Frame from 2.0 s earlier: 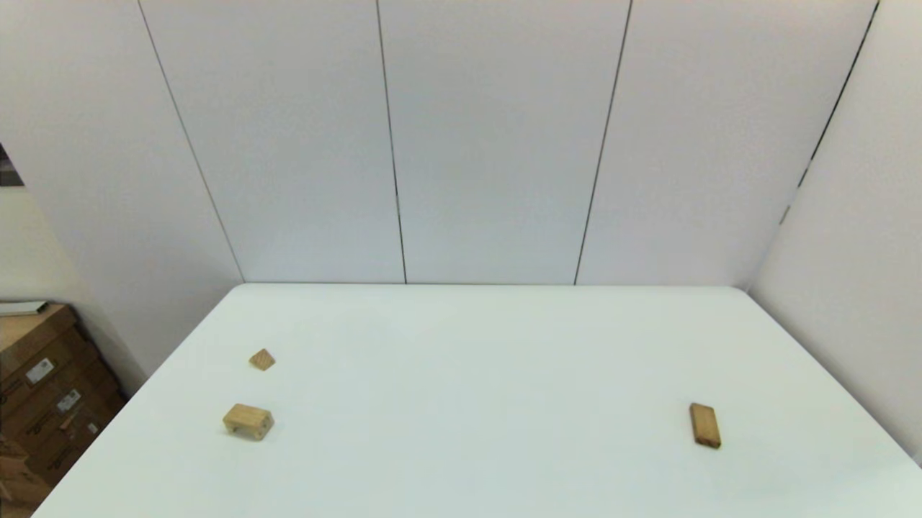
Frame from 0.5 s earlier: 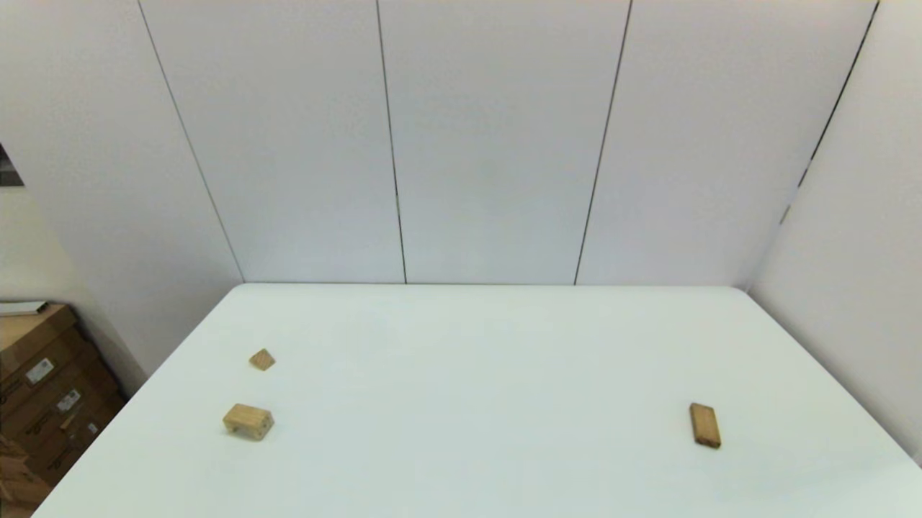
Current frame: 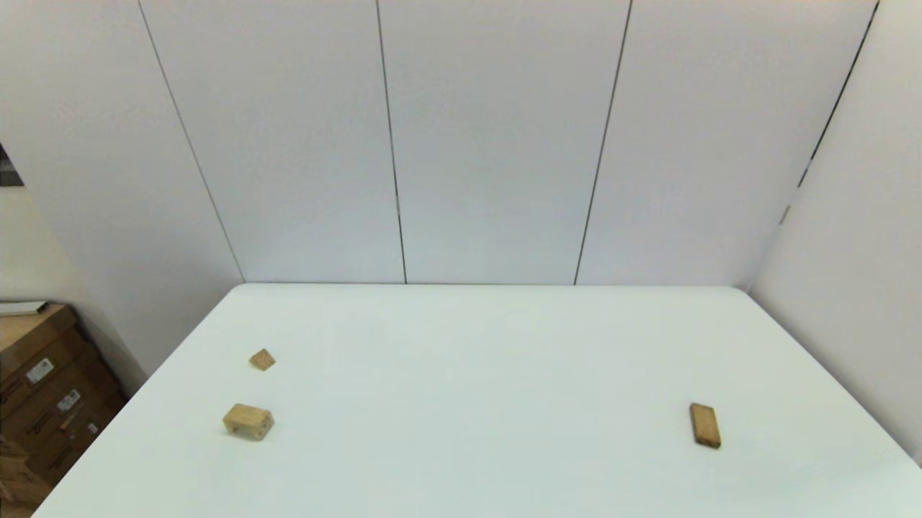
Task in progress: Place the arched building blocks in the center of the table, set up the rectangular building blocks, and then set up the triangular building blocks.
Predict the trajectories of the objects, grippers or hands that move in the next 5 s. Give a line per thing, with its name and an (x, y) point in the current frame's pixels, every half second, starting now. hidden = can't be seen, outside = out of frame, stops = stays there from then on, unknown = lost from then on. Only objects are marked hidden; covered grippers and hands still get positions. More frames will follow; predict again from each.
robot's left gripper: outside outside (39, 449) (104, 423) (132, 400) (157, 374) (146, 371) (161, 385) (212, 393) (235, 394) (241, 401)

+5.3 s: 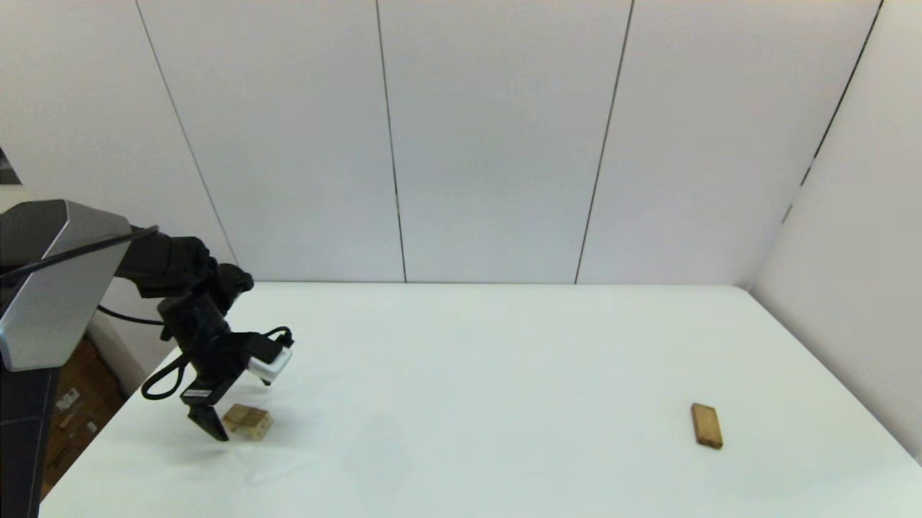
arched wooden block: (248, 422) (248, 422) (248, 422) (248, 421) (251, 415) (254, 401) (258, 387) (278, 382) (328, 396) (386, 423) (429, 426)
robot's left gripper: (244, 402) (257, 403) (259, 399) (261, 399) (260, 400) (259, 399) (253, 384) (265, 377) (316, 391) (384, 421) (441, 424)

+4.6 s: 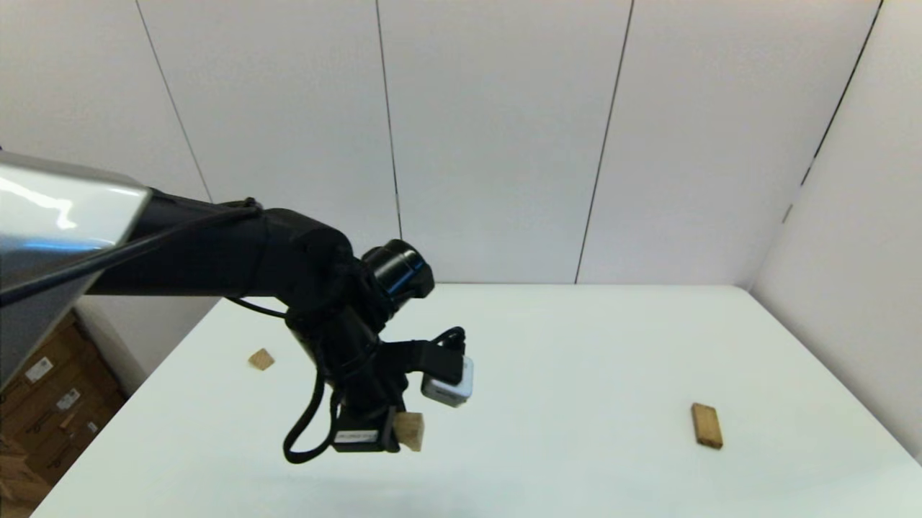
arched wooden block: (398, 429) (437, 425) (465, 423) (474, 424) (477, 427) stops
robot's left gripper: (400, 426) (447, 423) (465, 417) (473, 419) (476, 421) (477, 424) (477, 427) (482, 425) (482, 426) (481, 416) (446, 332)

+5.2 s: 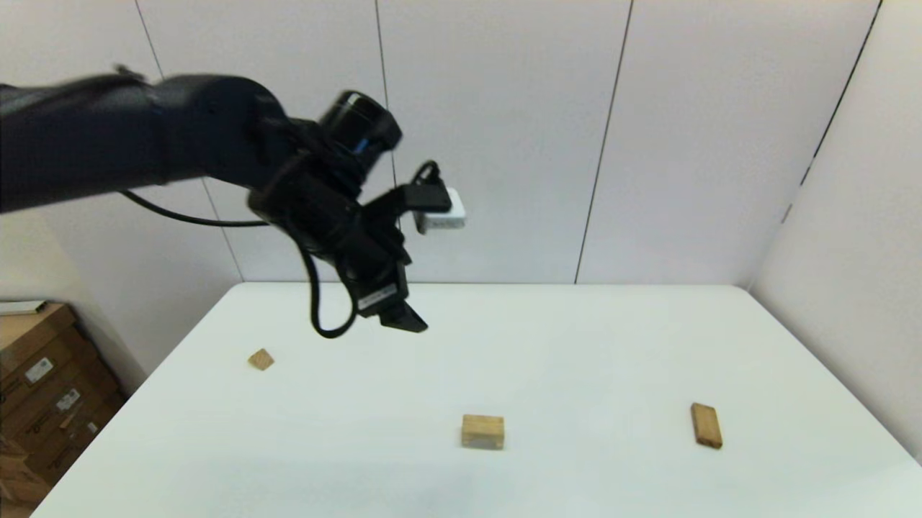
robot's left gripper: (400, 279) (124, 238) outside outside outside outside stops

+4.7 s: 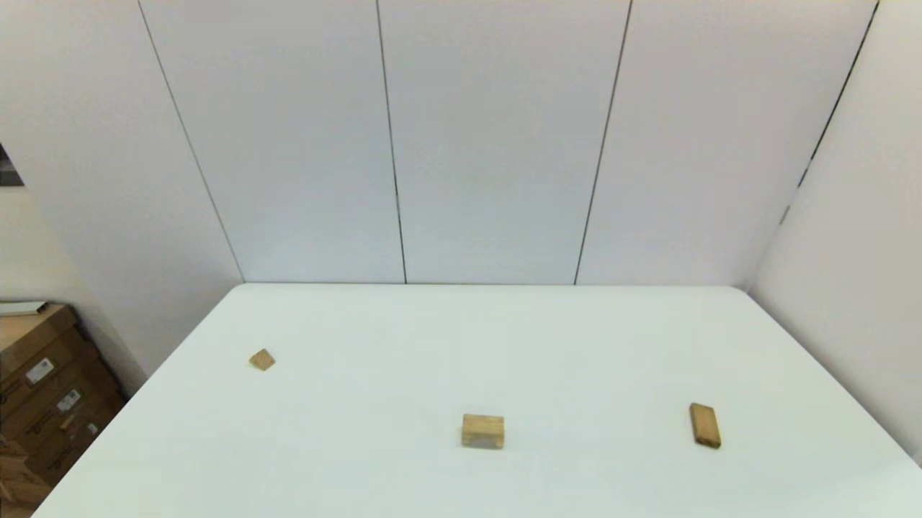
robot's right gripper: outside outside outside outside (839, 350) (746, 372) (721, 414) (712, 407) (706, 414) stops

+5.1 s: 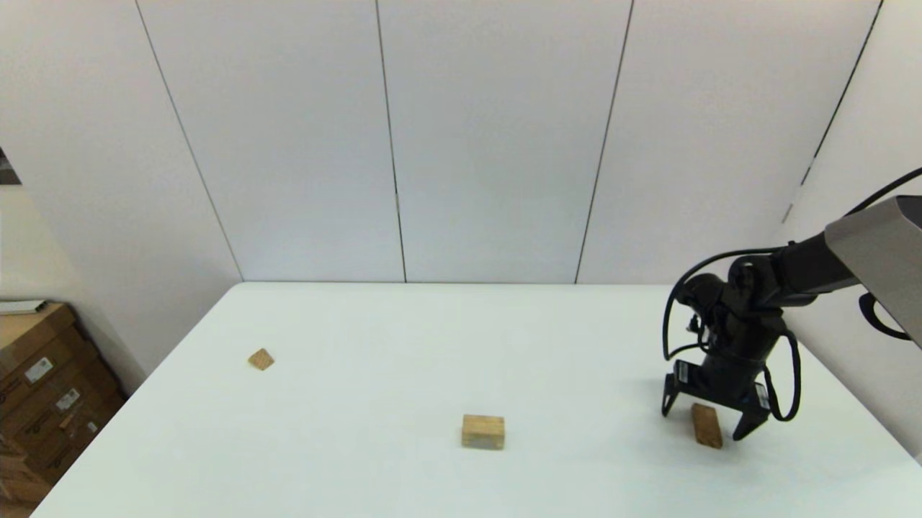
flat rectangular wooden block: (706, 426) (700, 422) (699, 413) (706, 400) (749, 420) (724, 415) (667, 404) (607, 406) (543, 421) (512, 428) (505, 428)
robot's right gripper: (704, 416) (703, 415) (703, 405) (717, 394) (767, 413) (735, 408) (685, 390) (598, 396) (538, 416) (515, 415) (503, 423)

